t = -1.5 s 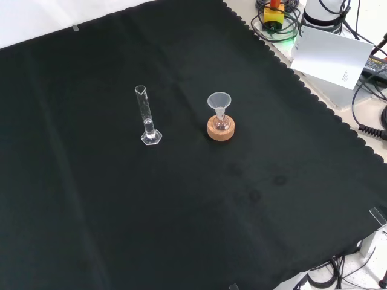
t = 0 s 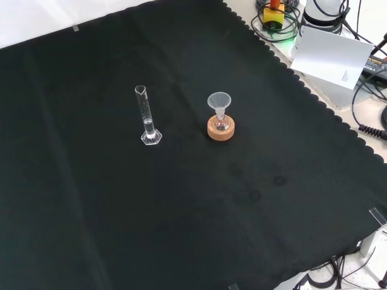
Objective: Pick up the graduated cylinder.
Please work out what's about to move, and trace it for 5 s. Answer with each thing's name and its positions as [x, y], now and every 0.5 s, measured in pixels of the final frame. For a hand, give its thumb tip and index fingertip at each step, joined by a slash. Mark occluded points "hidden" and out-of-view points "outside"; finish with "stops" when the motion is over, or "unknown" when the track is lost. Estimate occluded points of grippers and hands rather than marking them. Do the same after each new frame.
white five-fingered robot hand: outside outside outside [145, 33]/[103, 25] [150, 46]/[107, 39] [161, 71]/[120, 69] [162, 86]/[122, 86] [159, 93]/[119, 94] [159, 97]/[120, 98] [160, 102]/[121, 101] [160, 106]/[122, 105]

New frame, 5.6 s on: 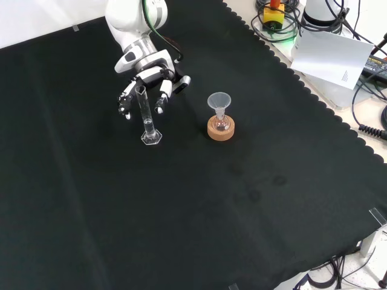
glass graduated cylinder: [147, 117] [147, 117] [147, 117] [147, 117] [147, 117] [147, 117] [147, 116] [148, 114] [150, 110] [149, 96] [158, 77]
white five-fingered robot hand: [160, 112]/[122, 111] [161, 114]/[125, 113] [160, 115]/[126, 115] [160, 116]/[127, 116] [159, 117]/[128, 118] [157, 117]/[131, 118] [156, 117]/[134, 118] [155, 116]/[136, 117] [156, 113]/[139, 114] [156, 102]/[139, 101] [166, 83]/[148, 82]

